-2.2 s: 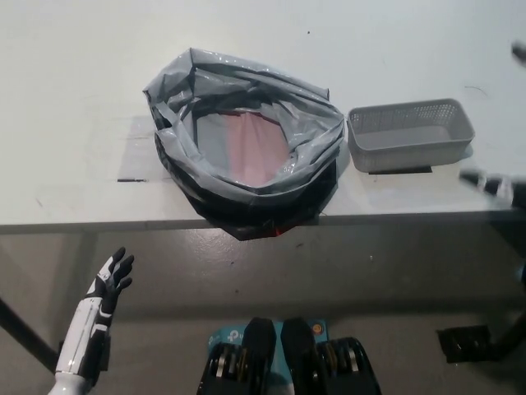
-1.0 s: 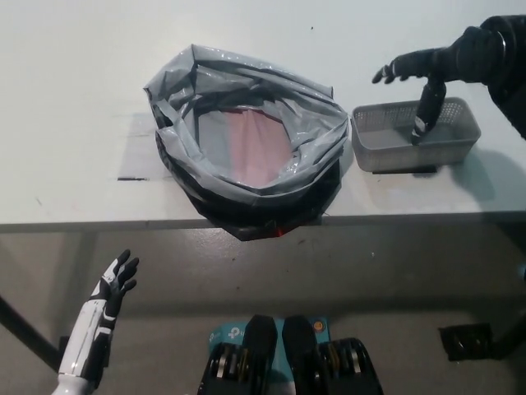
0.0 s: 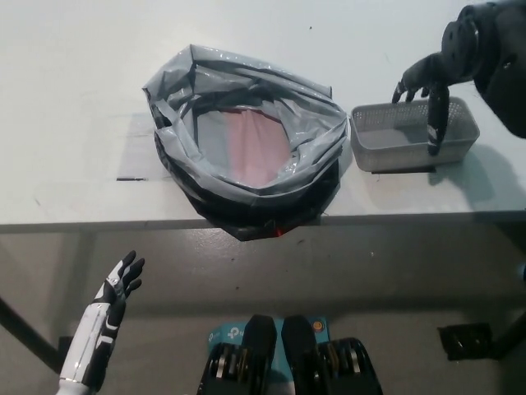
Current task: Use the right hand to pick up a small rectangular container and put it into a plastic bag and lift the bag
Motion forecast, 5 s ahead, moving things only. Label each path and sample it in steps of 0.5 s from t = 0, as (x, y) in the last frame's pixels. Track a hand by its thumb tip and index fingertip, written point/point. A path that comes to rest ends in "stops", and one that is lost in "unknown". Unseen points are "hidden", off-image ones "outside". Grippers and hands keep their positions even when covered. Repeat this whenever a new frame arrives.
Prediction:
small gray rectangular basket: (414, 134) (414, 134) (414, 134) (415, 135) (415, 136) (413, 139) (411, 136) (407, 126) (397, 91) (384, 18) (326, 0)
left hand: (122, 300)/(134, 251) (125, 305)/(134, 252) (127, 306)/(134, 251) (128, 305)/(134, 250) (130, 303)/(134, 249) (133, 301)/(135, 248) (133, 298)/(135, 243) (135, 292)/(135, 238) (139, 292)/(134, 237) (140, 296)/(133, 242) (142, 298)/(136, 244)
right hand: (433, 154)/(394, 102) (417, 146)/(384, 95) (408, 136)/(377, 84) (412, 140)/(385, 90) (420, 151)/(395, 103) (416, 156)/(391, 106) (410, 154)/(389, 105) (399, 143)/(391, 92) (383, 108)/(394, 48) outside outside

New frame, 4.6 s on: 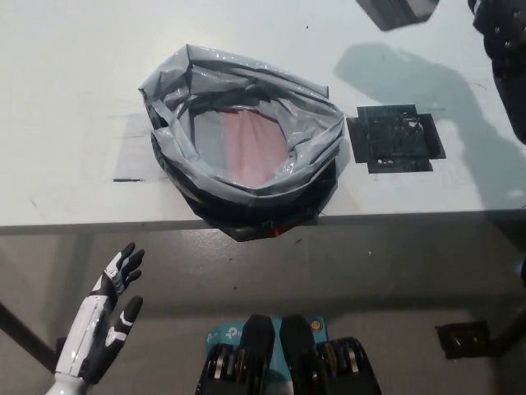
small gray rectangular basket: (382, 0) (312, 0) (198, 50) (224, 113) (233, 129) (240, 132) (241, 136) stops
left hand: (140, 297)/(133, 243) (142, 299)/(136, 244) (147, 298)/(137, 244) (149, 299)/(139, 244) (150, 297)/(140, 244) (149, 294)/(140, 242) (148, 290)/(140, 237) stops
right hand: outside outside (183, 65)/(196, 0) (207, 126)/(219, 61) (217, 142)/(235, 82) (231, 147)/(247, 82) (246, 160)/(257, 93) (259, 143)/(265, 62) (283, 52)/(321, 0) (317, 72)/(362, 0) (326, 137)/(353, 75)

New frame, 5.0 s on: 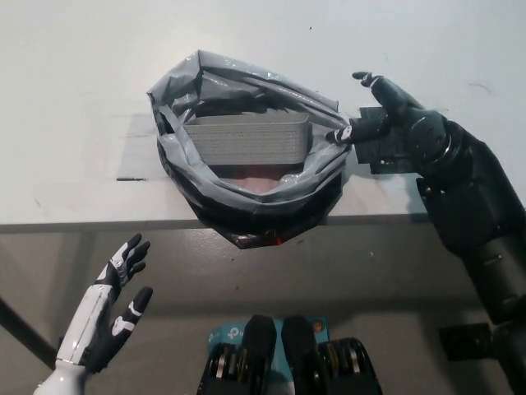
small gray rectangular basket: (242, 139) (243, 140) (241, 140) (235, 143) (236, 143) (247, 141) (256, 129) (212, 48) (189, 15) hidden hidden
gray and black plastic bag: (248, 149) (248, 149) (247, 149) (240, 149) (239, 149) (250, 148) (260, 137) (228, 45) (213, 14) (196, 2) (143, 0)
left hand: (150, 287)/(140, 234) (150, 287)/(140, 234) (150, 287)/(141, 234) (147, 284)/(141, 232) (144, 279)/(141, 227) (141, 272)/(142, 222) (139, 265)/(142, 215) (139, 265)/(143, 216) (147, 267)/(145, 216) (160, 275)/(153, 224) (173, 281)/(161, 229)
right hand: (326, 137)/(353, 75) (319, 130)/(346, 72) (311, 129)/(337, 74) (302, 146)/(324, 97) (311, 142)/(328, 105) (323, 114)/(339, 89) (325, 75)/(344, 53) outside outside outside outside

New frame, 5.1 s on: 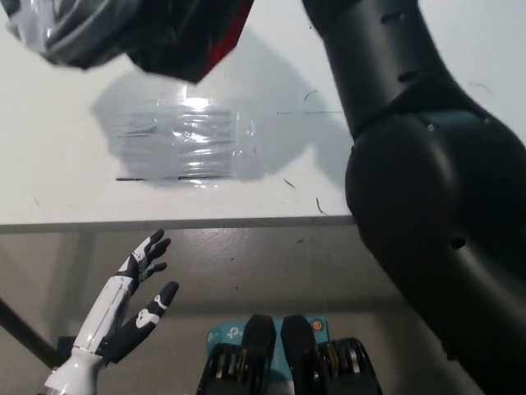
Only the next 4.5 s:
small gray rectangular basket: hidden (141, 99) (155, 137) (185, 134) (195, 132) stops
gray and black plastic bag: (131, 0) (156, 92) (168, 118) (186, 114) (194, 118) stops
left hand: (176, 282)/(163, 230) (187, 285)/(172, 231) (195, 281)/(182, 228) (199, 286)/(186, 230) (202, 287)/(190, 230) (196, 286)/(190, 232) (183, 276)/(191, 230) (183, 264)/(193, 221) (180, 253)/(189, 212) (171, 255)/(180, 214)
right hand: outside (181, 2)/(197, 4) (175, 30)/(200, 32) (209, 39)/(236, 7) (213, 30)/(252, 0) outside (328, 55)/(374, 0) (367, 180)/(410, 101) (358, 258)/(397, 165) (358, 283)/(404, 184)

